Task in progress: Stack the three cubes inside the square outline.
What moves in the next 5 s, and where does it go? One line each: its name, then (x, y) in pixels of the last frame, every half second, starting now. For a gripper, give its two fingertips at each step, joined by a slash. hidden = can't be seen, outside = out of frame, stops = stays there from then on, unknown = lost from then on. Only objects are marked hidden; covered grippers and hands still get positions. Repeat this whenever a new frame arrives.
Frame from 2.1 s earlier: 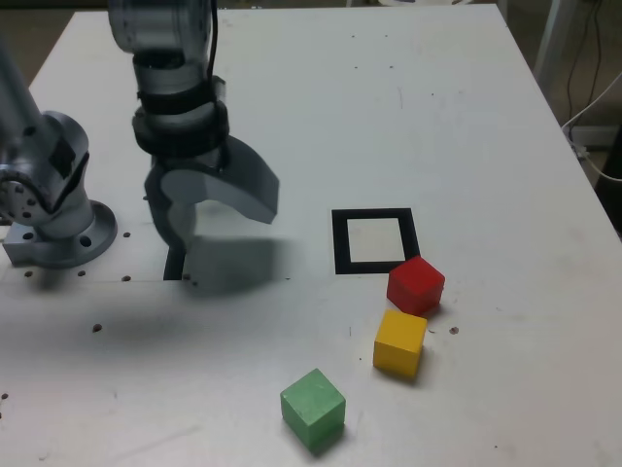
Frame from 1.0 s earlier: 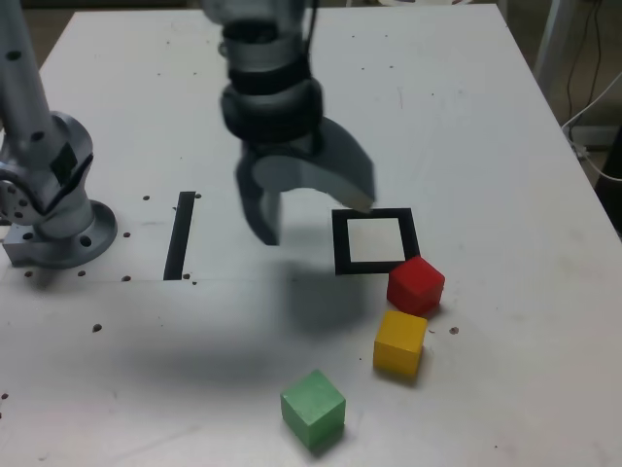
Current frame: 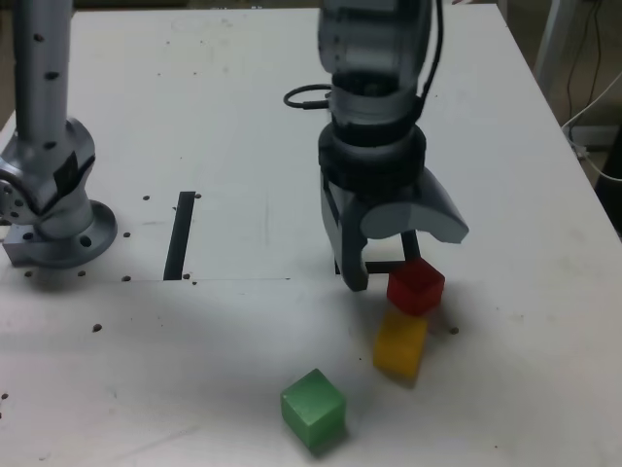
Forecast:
red cube: (416, 286) (416, 286) (416, 286) (416, 287) (414, 285) (410, 281) (389, 236) (381, 224) (379, 225) (381, 229) (383, 234)
gripper: (449, 253)/(359, 270) (456, 273)/(375, 287) (446, 279)/(378, 289) (448, 288)/(388, 296) (429, 294)/(391, 299) (421, 285)/(394, 289) (401, 231)/(374, 229) (378, 218)/(352, 215) (392, 228)/(365, 225) (391, 235)/(363, 232) (445, 240)/(361, 231)

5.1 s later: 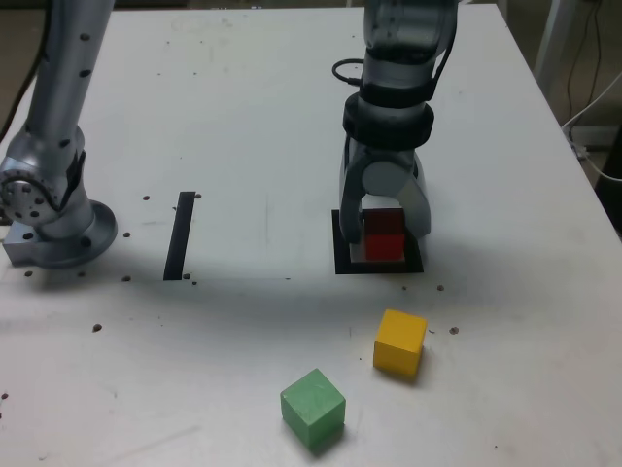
yellow cube: (399, 343) (399, 343) (399, 343) (399, 343) (398, 342) (395, 340) (393, 338) (388, 288) (384, 220) (387, 202) (391, 207)
gripper: (442, 238)/(359, 230) (440, 221)/(353, 214) (480, 266)/(378, 261) (482, 339)/(380, 317) (446, 352)/(363, 325) (442, 374)/(379, 353) (405, 354)/(380, 346) (396, 325)/(379, 320) (384, 214)/(367, 212) (389, 219)/(373, 218) (397, 220)/(376, 219)

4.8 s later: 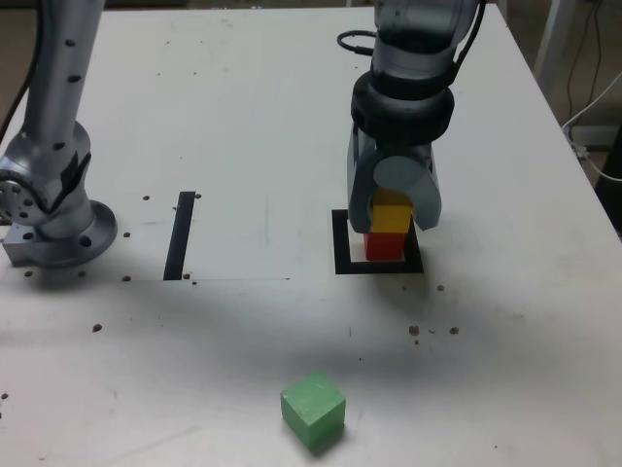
yellow cube: (392, 207) (390, 207) (388, 206) (384, 206) (375, 205) (375, 205) (375, 205) (375, 205) (375, 205) hidden hidden
green cube: (313, 409) (313, 409) (313, 409) (313, 409) (313, 409) (313, 409) (313, 409) (313, 409) (314, 409) (319, 410) (326, 408)
gripper: (393, 220)/(376, 219) (400, 222)/(373, 220) (429, 223)/(367, 217) (446, 223)/(360, 214) (440, 212)/(351, 201) (399, 246)/(300, 226) (321, 363)/(209, 355) (339, 406)/(229, 423) (362, 392)/(267, 410) (352, 413)/(284, 423) (327, 422)/(303, 426)

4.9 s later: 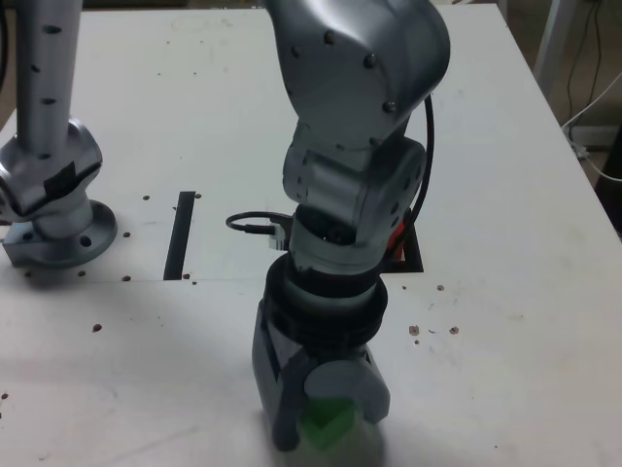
green cube: (324, 412) (337, 395) (345, 290) (362, 203) (374, 180) (377, 180) (379, 177) (380, 182) (383, 180) stops
gripper: (327, 420)/(293, 425) (342, 408)/(328, 411) (330, 295)/(315, 297) (362, 204)/(348, 204) (372, 179)/(358, 180) (380, 182)/(363, 182) (393, 176)/(366, 176) (446, 184)/(357, 182) (449, 170)/(358, 170) (400, 151)/(307, 149) (276, 184)/(184, 169)

